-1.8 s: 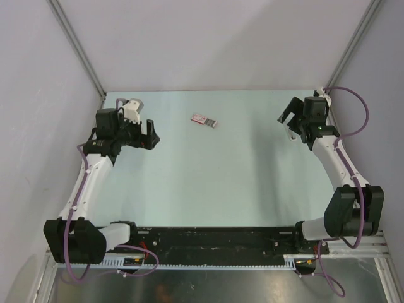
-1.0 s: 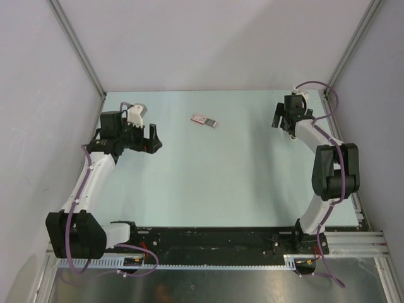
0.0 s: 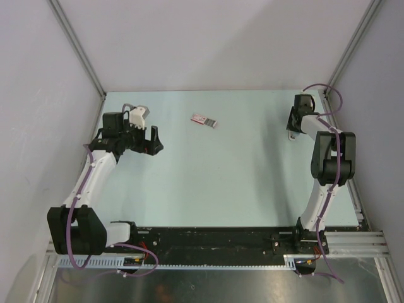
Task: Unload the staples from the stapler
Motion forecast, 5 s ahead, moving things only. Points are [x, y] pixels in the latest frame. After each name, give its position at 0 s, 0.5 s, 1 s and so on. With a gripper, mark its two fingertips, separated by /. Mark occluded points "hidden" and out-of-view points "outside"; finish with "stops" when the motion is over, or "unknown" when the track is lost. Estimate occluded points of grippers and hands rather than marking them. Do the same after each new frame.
light blue stapler: [291, 129] [275, 131] [225, 143] [176, 155] [161, 159] [158, 161] [158, 165] [159, 168] [160, 173] [161, 179] [160, 183]
robot's left gripper: [145, 142]/[162, 147] [144, 143]/[162, 148] [144, 145]/[161, 152] [154, 163]/[167, 174] [153, 166]/[162, 177] [155, 176]/[158, 178] [152, 178]/[152, 178] [148, 178]/[148, 178] [139, 174]/[139, 174] [134, 165]/[134, 165] [134, 151]/[142, 156]
robot's right gripper: [293, 129]/[300, 130] [287, 129]/[293, 130] [223, 134]/[229, 134] [169, 160]/[175, 160] [164, 162]/[169, 163] [159, 165]/[164, 166] [158, 174]/[164, 173] [159, 179]/[163, 178] [160, 184]/[164, 181] [169, 193]/[173, 189] [165, 185]/[169, 182]

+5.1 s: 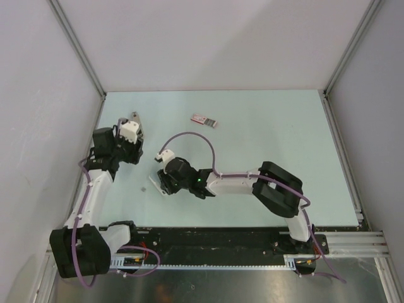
beige and black stapler: [137, 125] [137, 125] [137, 125] [137, 125] [137, 125] [141, 127] [159, 143] [185, 155] [195, 160] stops
robot's left gripper: [131, 148]/[142, 152] [123, 144]/[139, 145] [132, 138]/[148, 137] [132, 132]/[147, 129] [132, 128]/[144, 124] [138, 129]/[142, 127] [152, 142]/[157, 142] [177, 159]/[182, 160] [190, 167]/[198, 169] [182, 153]/[199, 157] [149, 138]/[168, 138]
robot's right gripper: [163, 186]/[167, 183] [155, 187]/[167, 177] [167, 172]/[179, 164] [187, 176]/[199, 169] [199, 176]/[208, 172] [205, 174]/[209, 172] [211, 169]/[214, 168] [222, 165]/[225, 164] [224, 165]/[227, 164] [213, 164]/[223, 163] [187, 157]/[200, 157]

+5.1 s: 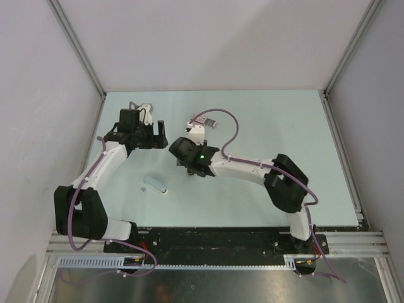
beige and black stapler: [196, 160] [196, 160] [196, 160] [195, 162] [193, 160] [186, 152] [185, 148] [184, 146] [183, 145] [183, 144] [184, 147]
robot's left gripper: [147, 143]/[167, 143] [145, 144]/[164, 144] [141, 145]/[160, 144] [136, 145]/[156, 144] [148, 145]/[166, 145] [168, 154]/[176, 157] [177, 162]/[184, 166] [177, 163]/[183, 166] [180, 164]/[183, 166] [179, 164]/[180, 165] [174, 163]/[175, 164]
robot's right gripper: [183, 157]/[197, 157] [186, 159]/[199, 160] [189, 160]/[202, 161] [192, 161]/[197, 162] [191, 161]/[196, 162] [186, 151]/[192, 152] [185, 145]/[190, 147] [186, 146]/[191, 148] [184, 145]/[188, 148] [182, 148]/[187, 150] [180, 155]/[185, 156]

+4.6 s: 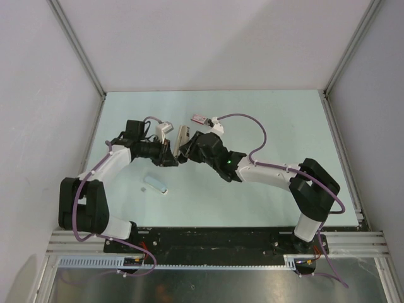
beige and black stapler: [182, 143] [185, 149] [188, 150] [192, 158] [197, 167] [199, 169] [201, 161] [195, 147] [188, 141] [186, 143] [184, 150]
robot's left gripper: [177, 163]/[178, 164] [174, 164]/[175, 165] [173, 159]/[174, 159] [175, 162]/[175, 163] [177, 159]/[177, 160] [177, 157]/[177, 157] [187, 154]/[188, 155] [183, 158]/[189, 168] [157, 137]/[167, 144] [156, 140]/[167, 146] [154, 142]/[165, 147]
robot's right gripper: [181, 148]/[186, 150] [183, 157]/[188, 158] [189, 160]/[194, 160] [195, 176]/[200, 174] [201, 182]/[206, 180] [205, 190]/[210, 187] [200, 169]/[205, 168] [192, 157]/[197, 157] [191, 142]/[196, 141] [185, 143]/[190, 141] [183, 150]/[187, 147]

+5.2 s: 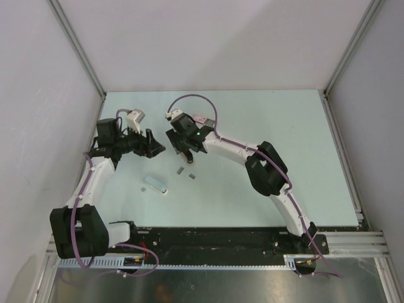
red and white staple box: [204, 120] hidden hidden [204, 120] [205, 123] [210, 129] [219, 147] [218, 169] [220, 180] stops
robot's left gripper: [153, 143]/[165, 147] [153, 144]/[165, 148] [155, 147]/[166, 150] [156, 147]/[166, 150] [156, 146]/[166, 149] [155, 144]/[165, 148] [153, 142]/[164, 147] [149, 147]/[162, 152] [148, 149]/[160, 154] [160, 151]/[171, 160] [174, 165]/[182, 173]
robot's right gripper: [178, 148]/[187, 142] [186, 120]/[203, 114] [196, 114]/[213, 111] [198, 113]/[215, 110] [198, 119]/[211, 117] [205, 126]/[214, 124] [215, 144]/[225, 142] [211, 167]/[221, 164] [213, 180]/[225, 176] [225, 171]/[239, 169] [245, 183]/[252, 184]

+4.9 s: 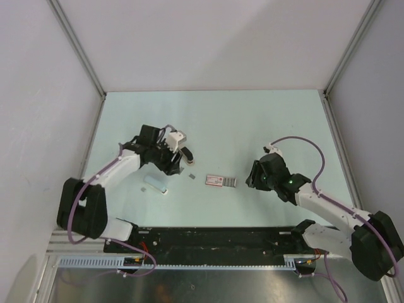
longer grey staple strip: [181, 170] hidden hidden [180, 170] [179, 171] [187, 159] [208, 142] [218, 137] [219, 137] stops
robot's left gripper: [172, 164]/[180, 171] [180, 163]/[188, 172] [180, 165]/[187, 172] [182, 166]/[186, 171] [183, 170]/[184, 171] [190, 153]/[191, 154] [217, 128]/[218, 129] [222, 133]/[222, 134] [222, 135]/[222, 135] [222, 130]/[222, 130] [221, 130]/[221, 130]
robot's right gripper: [246, 181]/[254, 183] [242, 182]/[249, 183] [243, 179]/[250, 181] [244, 177]/[251, 179] [244, 177]/[250, 178] [238, 173]/[247, 174] [221, 150]/[229, 148] [217, 145]/[223, 139] [217, 140]/[221, 136] [214, 140]/[216, 138] [212, 137]/[213, 136]

